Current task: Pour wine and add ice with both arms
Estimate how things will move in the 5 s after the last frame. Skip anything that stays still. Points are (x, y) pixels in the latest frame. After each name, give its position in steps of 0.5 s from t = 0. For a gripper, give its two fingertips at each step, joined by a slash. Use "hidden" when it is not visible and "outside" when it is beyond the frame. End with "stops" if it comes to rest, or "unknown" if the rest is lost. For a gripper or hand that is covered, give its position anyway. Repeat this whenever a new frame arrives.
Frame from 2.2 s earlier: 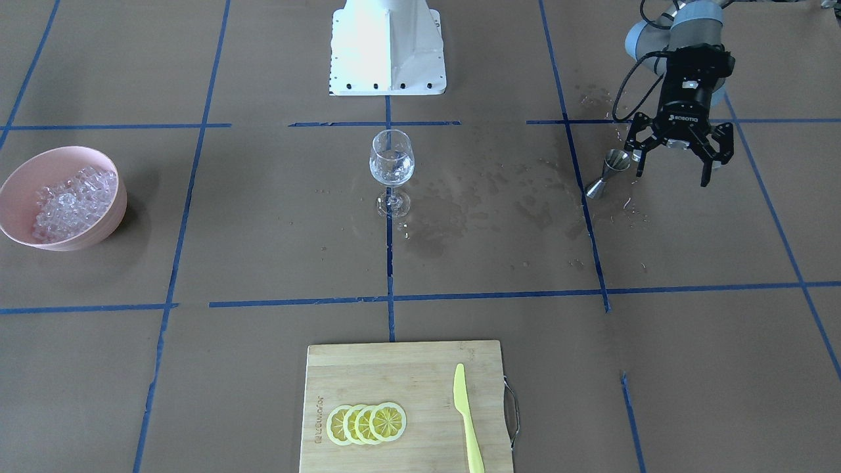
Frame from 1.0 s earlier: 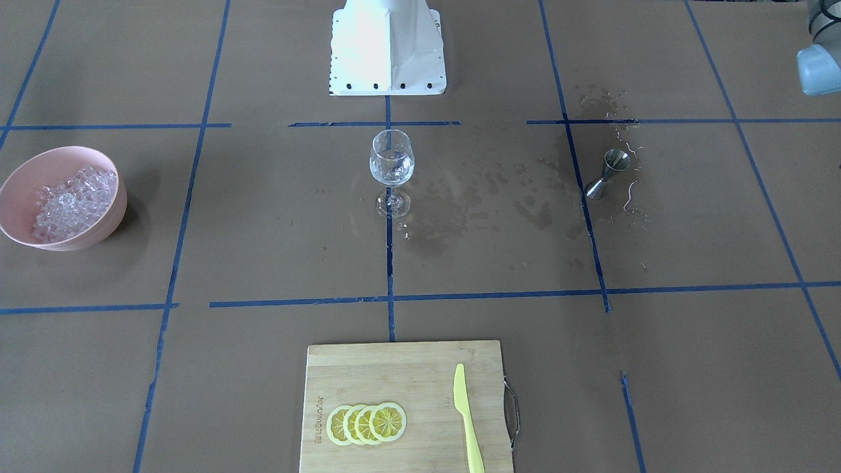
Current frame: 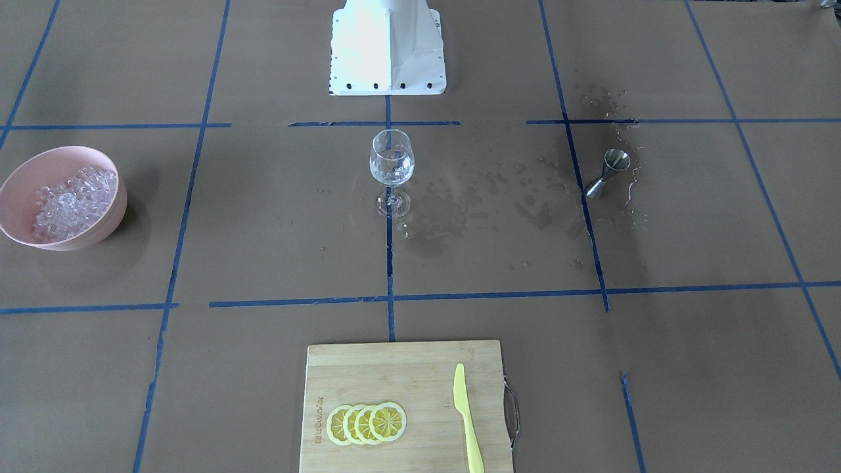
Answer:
clear ice cube: (71, 200) (71, 200) (71, 200) (71, 200) (71, 200) (71, 200) (71, 200) (77, 197) (115, 194) (255, 181) (317, 166)
robot's right gripper: outside outside (8, 177)/outside (65, 189)/(13, 197) (79, 198)/(43, 204) (84, 202)/(53, 207) (82, 204)/(66, 206) (82, 200)/(70, 203) (128, 198)/(115, 201) (266, 186)/(253, 188) (358, 159)/(346, 160)

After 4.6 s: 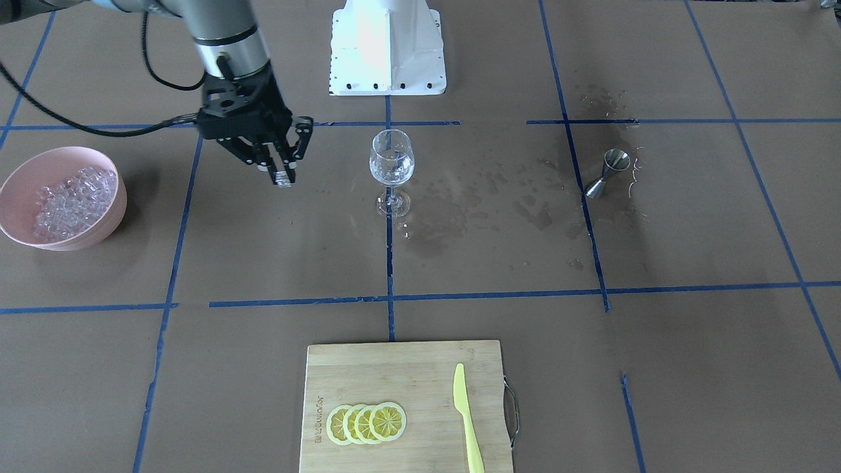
clear ice cube: (282, 179) (326, 163) (369, 147) (391, 145) (391, 156) (392, 167) stops
robot's right gripper: (291, 183)/(278, 185) (369, 154)/(357, 156) (398, 147)/(386, 148) (399, 144)/(388, 145) (403, 142)/(386, 143) (403, 142)/(385, 143) (391, 135)/(353, 136) (302, 153)/(241, 160) (147, 188)/(78, 202) outside outside

